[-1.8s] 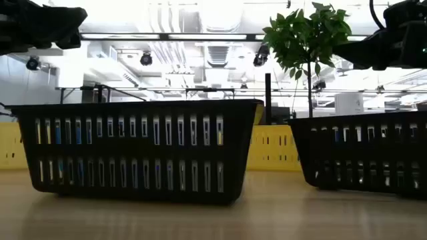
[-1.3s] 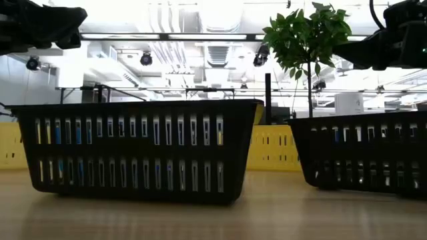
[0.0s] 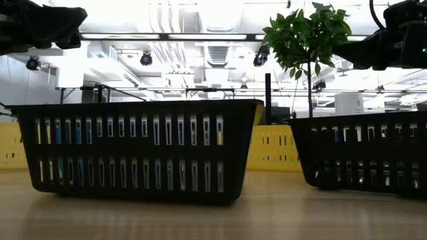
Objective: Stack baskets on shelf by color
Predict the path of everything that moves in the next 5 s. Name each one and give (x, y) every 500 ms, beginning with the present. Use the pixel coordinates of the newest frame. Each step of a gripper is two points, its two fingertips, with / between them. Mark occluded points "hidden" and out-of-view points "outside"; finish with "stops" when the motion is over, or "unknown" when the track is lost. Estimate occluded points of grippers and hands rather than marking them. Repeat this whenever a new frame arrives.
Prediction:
robot's left gripper: (84, 20)/(82, 19) (84, 20)/(82, 19) (84, 20)/(82, 19) (84, 20)/(82, 19) (84, 20)/(82, 19) (83, 7)/(80, 5) outside outside outside outside outside
robot's right gripper: (328, 67)/(328, 67) (328, 67)/(328, 67) (328, 67)/(328, 67) (328, 67)/(328, 67) (328, 66)/(328, 66) (328, 54)/(328, 54) (328, 53)/(328, 53) (335, 17)/(335, 17) outside outside (223, 13)/(223, 13)

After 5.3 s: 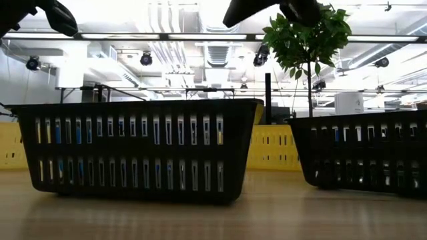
yellow plastic basket: (275, 147) (275, 147) (275, 147) (274, 147) (274, 147) (272, 147) (269, 146) (262, 131) (235, 103) (191, 82) (160, 84)
robot's right gripper: (225, 30)/(225, 31) (209, 51)/(224, 60) (204, 99)/(227, 104) (208, 123)/(229, 125) (209, 131)/(230, 132) (204, 148)/(224, 149) (212, 149)/(216, 150) (213, 133)/(214, 133) (206, 74)/(206, 74) (163, 44)/(163, 44) (155, 79)/(155, 79)

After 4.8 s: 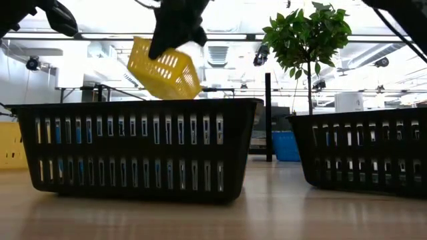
yellow plastic basket: (164, 70) (154, 104) hidden hidden hidden hidden hidden hidden hidden hidden hidden
robot's right gripper: (154, 62)/(154, 62) (161, 101)/(161, 101) (166, 116)/(166, 116) (164, 116)/(165, 116) (163, 98)/(167, 98) (202, 104)/(203, 104) (206, 120)/(206, 120) (186, 119)/(186, 119) (182, 125)/(182, 125) (173, 123)/(173, 123) (170, 112)/(170, 112)

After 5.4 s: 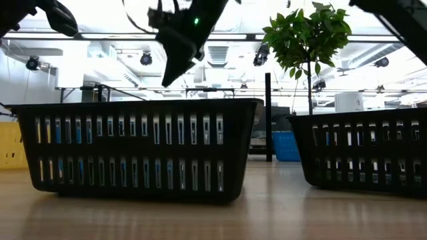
blue plastic basket: (110, 149) (110, 149) (110, 149) (110, 149) (110, 149) (110, 149) (110, 149) (110, 149) (110, 149) (110, 149) (120, 139)
robot's left gripper: outside outside outside outside (150, 12)/(149, 9) (92, 89)/(90, 88) (105, 109)/(93, 110) (103, 125)/(90, 127) (99, 136)/(86, 138) (98, 136)/(95, 137) (103, 122)/(103, 122)
robot's right gripper: (165, 87)/(165, 87) (182, 65)/(182, 65) (224, 45)/(224, 45) (254, 10)/(254, 10) outside outside outside stops

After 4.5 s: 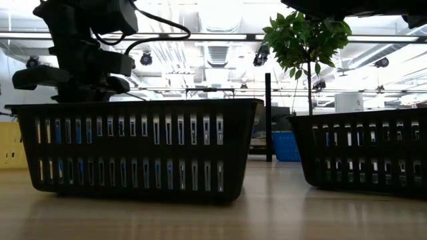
blue plastic basket: (110, 149) (120, 139) (155, 81) (180, 106) (189, 124) (191, 126) stops
robot's left gripper: (98, 136)/(95, 137) (103, 122)/(103, 122) (138, 67)/(138, 67) (177, 89)/(177, 89) (178, 114)/(178, 114) (182, 115)/(182, 115) (183, 116)/(183, 116) (184, 116)/(184, 116) (184, 115)/(183, 117) (185, 75)/(185, 76) outside

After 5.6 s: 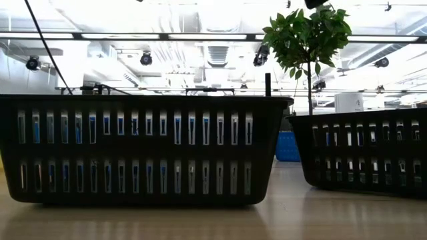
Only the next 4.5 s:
black plastic basket: (140, 150) (140, 150) (140, 150) (140, 150) (142, 148) (145, 144) (174, 105) (204, 47) (212, 58) (225, 80)
robot's right gripper: outside outside/(269, 1) (275, 51)/(249, 54) (284, 112)/(256, 110) (275, 116)/(248, 113) (274, 148)/(252, 145) (252, 109)/(251, 109) (215, 23)/(215, 23) (211, 53)/(211, 53) (220, 76)/(220, 76)

